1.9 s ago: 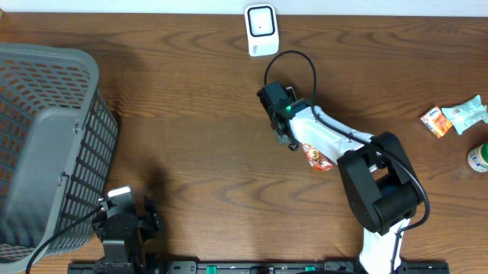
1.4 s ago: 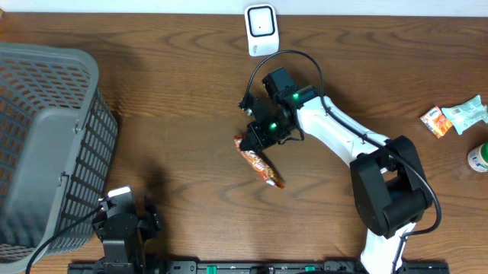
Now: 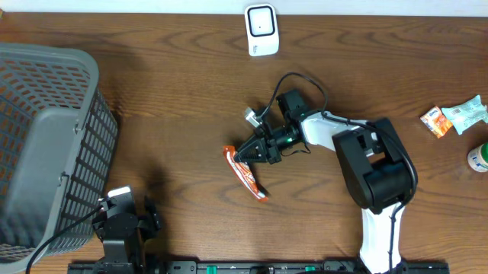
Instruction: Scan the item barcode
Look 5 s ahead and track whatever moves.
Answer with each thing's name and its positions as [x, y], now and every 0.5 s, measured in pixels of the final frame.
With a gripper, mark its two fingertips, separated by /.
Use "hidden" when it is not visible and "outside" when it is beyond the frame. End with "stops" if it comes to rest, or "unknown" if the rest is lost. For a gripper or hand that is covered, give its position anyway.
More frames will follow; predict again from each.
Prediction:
red-orange candy bar: [246, 174] [241, 173] [237, 173] [232, 178] [231, 181] [247, 185] [285, 175] [304, 167] stops
robot's right gripper: [231, 157]/[231, 156] [250, 142]/[250, 132] [239, 149]/[250, 148] [217, 183]/[242, 179] [234, 193]/[240, 193] [239, 206]/[239, 206] [307, 174]/[307, 174] [294, 172]/[322, 173] [279, 192]/[316, 187] [285, 191]/[321, 185] [319, 190]/[319, 190]

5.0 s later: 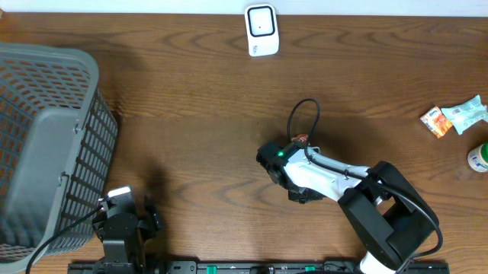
red-orange candy bar: [303, 167] [255, 155] [231, 164] [219, 171] [219, 171] [218, 174] [218, 166] [224, 154] [232, 152] [234, 170] [232, 177]
robot's right gripper: [319, 190]/[319, 190] [250, 174]/[250, 174] [226, 162]/[226, 162] [216, 167]/[245, 161] [203, 172]/[233, 150] [192, 165]/[214, 144] [195, 157]/[195, 157] [208, 132]/[208, 132] [216, 143]/[216, 143] [227, 138]/[242, 151] [233, 125]/[259, 133]

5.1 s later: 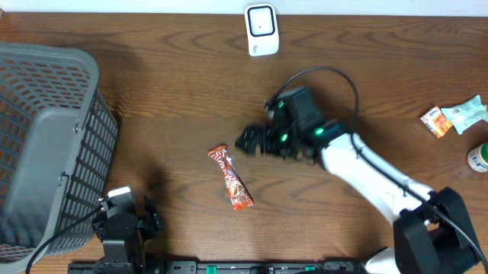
red-orange candy bar: [231, 177] [231, 177] [231, 177] [240, 177] [274, 168] [317, 152] [323, 152] [325, 157] [326, 162] stops
robot's right gripper: [234, 142]/[264, 146] [220, 193]/[254, 177] [227, 189]/[252, 180] [230, 196]/[237, 194] [287, 175]/[287, 175] [320, 140]/[320, 140] [287, 183]/[307, 161] [297, 169]/[316, 154] [324, 176]/[324, 176] [255, 175]/[264, 172] [272, 147]/[309, 147]

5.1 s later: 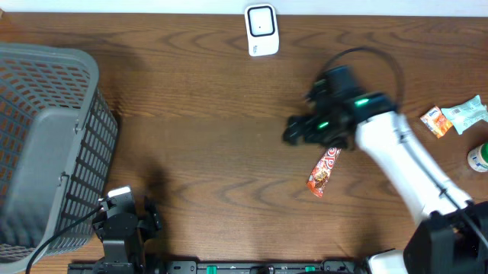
red-orange candy bar: [327, 164] [323, 172] [322, 174] [322, 174] [319, 181] [316, 179] [336, 153] [336, 132] [313, 153] [300, 160] [294, 156]
robot's right gripper: [283, 136]/[318, 139] [312, 127]/[336, 137] [326, 134]/[348, 143] [323, 144]/[344, 150] [329, 159]/[329, 159] [325, 155]/[325, 155] [346, 115]/[346, 115] [350, 106]/[350, 106] [286, 142]/[289, 141] [244, 153]/[255, 151] [279, 145]/[279, 145]

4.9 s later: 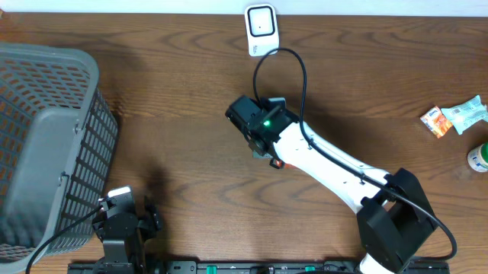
red-orange candy bar: [294, 156] hidden [297, 165] [297, 165] [297, 165] [295, 167] [287, 162] [278, 166] [264, 212] [262, 221] [252, 228]
robot's right gripper: [277, 141]/[277, 141] [281, 162]/[281, 162] [254, 157]/[271, 155] [287, 160]/[317, 146] [295, 170]/[317, 156] [303, 180]/[308, 177] [291, 174]/[291, 174] [281, 164]/[281, 164] [276, 173]/[295, 159] [258, 223]/[283, 200] [254, 233]/[274, 220]

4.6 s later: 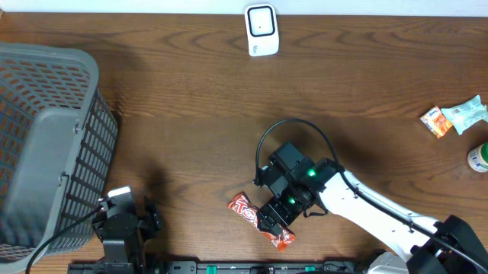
red-orange candy bar: [262, 221] [250, 230] [242, 219] [256, 174] [296, 122] [282, 136] [251, 162] [241, 166] hidden [238, 167] [235, 171]
robot's right gripper: [258, 227]/[282, 205] [251, 232]/[264, 224] [234, 237]/[234, 237] [268, 172]/[268, 172] [311, 114]/[311, 114] [292, 135]/[292, 135] [240, 171]/[249, 155] [221, 172]/[242, 144] [236, 160]/[239, 158] [231, 144]/[231, 144] [227, 168]/[227, 168]

